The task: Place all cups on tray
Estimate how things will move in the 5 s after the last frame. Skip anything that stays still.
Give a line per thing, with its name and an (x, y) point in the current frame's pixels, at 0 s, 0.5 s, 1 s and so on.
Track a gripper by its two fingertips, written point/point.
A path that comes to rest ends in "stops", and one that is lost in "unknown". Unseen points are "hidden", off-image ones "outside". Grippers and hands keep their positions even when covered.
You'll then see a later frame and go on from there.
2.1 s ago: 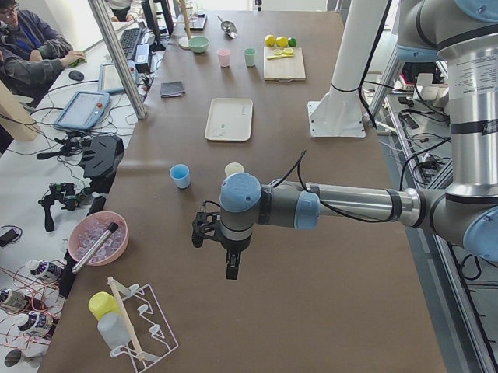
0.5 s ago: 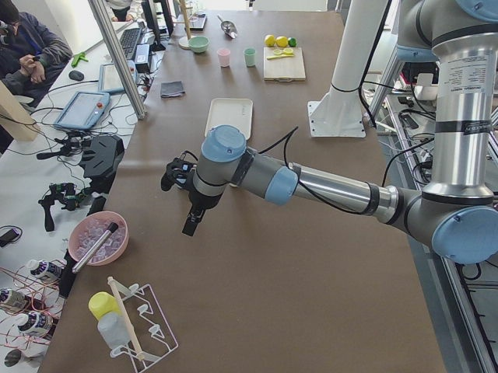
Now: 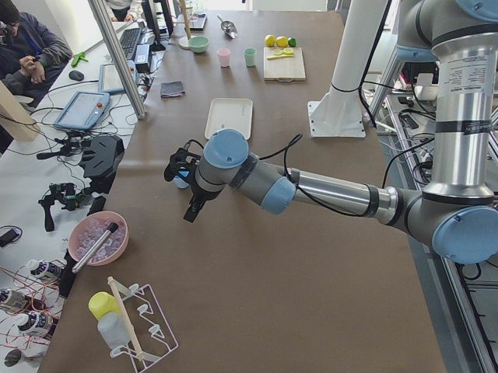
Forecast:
cream cup: hidden hidden hidden (234, 174) (234, 173) (232, 167) (228, 153) (233, 142) (238, 131) (241, 122) (241, 122)
robot's left gripper: (192, 212)/(205, 187) (206, 192)/(217, 167) (219, 187)/(226, 166) (225, 185)/(231, 166) (228, 189)/(232, 176) (229, 175)/(230, 174) (224, 142)/(224, 141) (234, 127)/(234, 127) (238, 127)/(239, 124) (224, 130)/(229, 115) (219, 152)/(228, 136)
robot's right gripper: (241, 4)/outside (234, 9)/(234, 4) (230, 26)/(232, 20) (231, 30)/(232, 23) (231, 30)/(232, 23) (231, 30)/(232, 23) (231, 31)/(232, 24) (229, 35)/(230, 28) (228, 36)/(229, 29) (226, 39)/(227, 32) (226, 48)/(226, 41)

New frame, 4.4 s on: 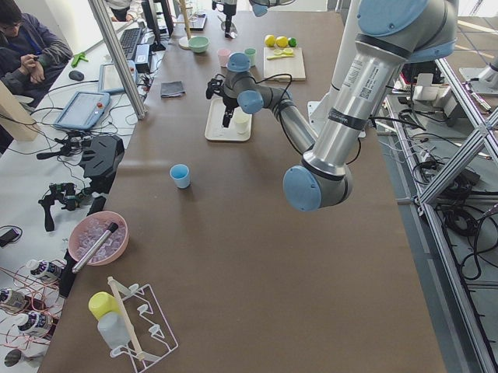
pink cup: (224, 58) (224, 58) (224, 58) (224, 58) (225, 58) (219, 70) (214, 81) hidden hidden hidden (221, 101)
robot's left gripper: (227, 127)/(232, 114) (219, 149)/(228, 134) (219, 153)/(228, 137) (219, 153)/(228, 138) (219, 153)/(228, 137) (219, 153)/(228, 137) (218, 153)/(227, 137) (218, 153)/(227, 137) (215, 154)/(224, 138) (185, 161)/(194, 146) (167, 180)/(176, 165)
robot's right gripper: (227, 38)/(228, 31) (226, 46)/(226, 39) (226, 52)/(226, 46) (226, 54)/(226, 51) (221, 52)/(221, 52) (214, 60)/(214, 60) (219, 83)/(219, 83) (222, 96)/(223, 95) (214, 86)/(219, 80) (216, 49)/(220, 42) (230, 23)/(231, 17)

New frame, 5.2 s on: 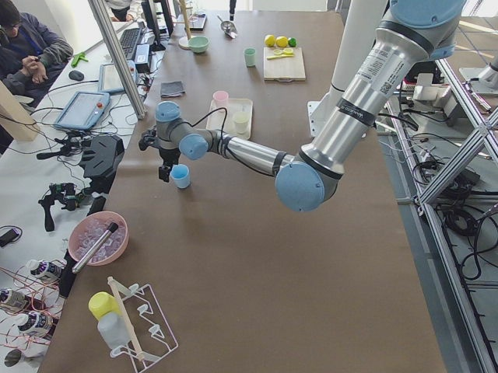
blue cup: (181, 176) (181, 176) (187, 165) (198, 146) (209, 128) (216, 122) (220, 123) hidden hidden hidden hidden
robot's left gripper: (166, 186)/(175, 170) (172, 188)/(181, 173) (176, 185)/(179, 180) (178, 160)/(178, 160) (205, 130)/(205, 130) (216, 127)/(216, 127) (217, 128)/(218, 125) (194, 144)/(202, 129) (186, 167)/(197, 152) stops
robot's right gripper: (233, 20)/(234, 13) (235, 19)/(235, 13) (235, 19)/(235, 13) (240, 20)/(239, 13) (249, 20)/(247, 13) (250, 21)/(249, 14) (250, 21)/(248, 15) (248, 31)/(248, 25) (249, 48)/(250, 40) (250, 54)/(250, 48) (249, 57)/(249, 54)

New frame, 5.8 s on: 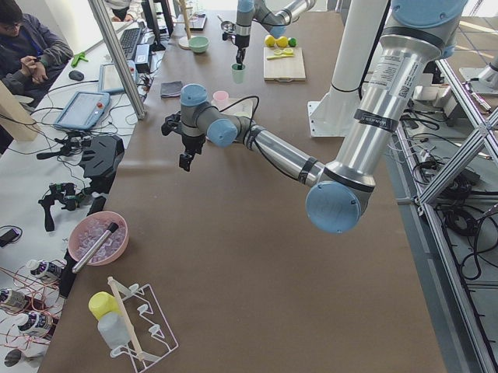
green cup: (238, 73) (240, 95) (240, 101) stops
robot's left gripper: (187, 171)/(198, 155) (187, 171)/(198, 155) (187, 171)/(198, 155) (188, 171)/(199, 155) (191, 195)/(204, 176) (214, 242)/(226, 219) (230, 260)/(240, 236) (239, 270)/(248, 245) stops
robot's right gripper: (238, 68)/(239, 68) (241, 91)/(241, 91) (240, 98)/(241, 97) (228, 87)/(233, 80) (219, 43)/(221, 35) (239, 14)/(238, 7) (261, 14)/(261, 7) stops

